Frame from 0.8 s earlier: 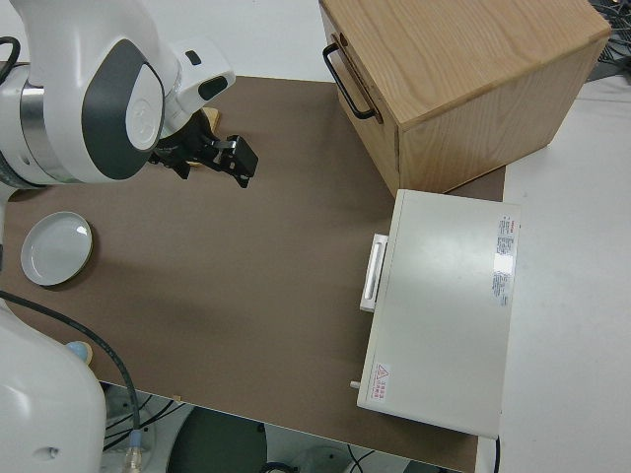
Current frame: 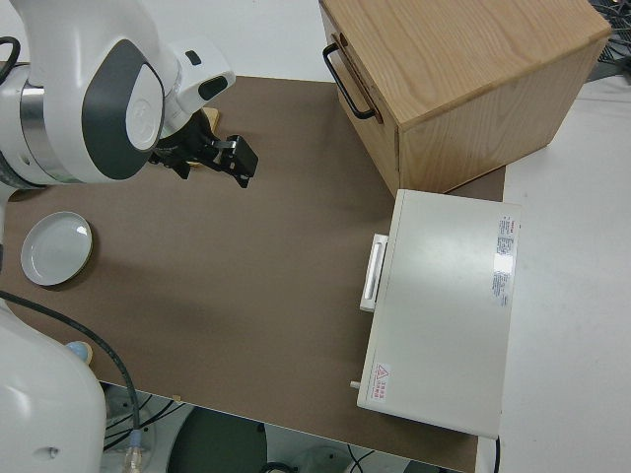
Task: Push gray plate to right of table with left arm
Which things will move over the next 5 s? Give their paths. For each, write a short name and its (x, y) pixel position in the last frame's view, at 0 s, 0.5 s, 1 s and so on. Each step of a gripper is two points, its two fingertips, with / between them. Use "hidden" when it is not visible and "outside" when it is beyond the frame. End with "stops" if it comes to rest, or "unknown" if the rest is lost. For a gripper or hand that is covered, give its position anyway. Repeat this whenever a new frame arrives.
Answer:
gray plate: (56, 248) (56, 248) (56, 248) (56, 248) (56, 248) (56, 248) (56, 248) (56, 248) (55, 248) (74, 254) (106, 264)
left gripper: outside outside outside outside outside (30, 235)/(1, 240) (35, 243)/(5, 246) (32, 248)/(13, 249) (30, 252)/(21, 252) (47, 261)/(43, 261) (77, 273)/(73, 273)

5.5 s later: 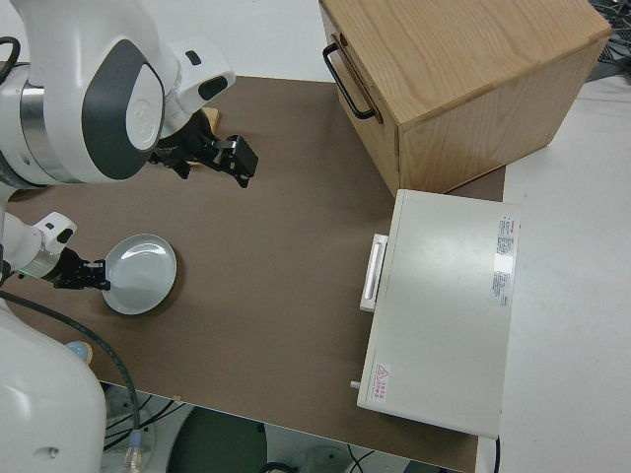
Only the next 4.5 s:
gray plate: (139, 274) (154, 276) (170, 277) (185, 279) (190, 277) stops
left gripper: (108, 286)/(104, 287) (124, 288)/(120, 289) (139, 290)/(135, 292) (153, 292)/(149, 295) (164, 289)/(153, 294) (172, 285)/(154, 293) (175, 274)/(144, 291) (100, 214)/(64, 232) outside outside

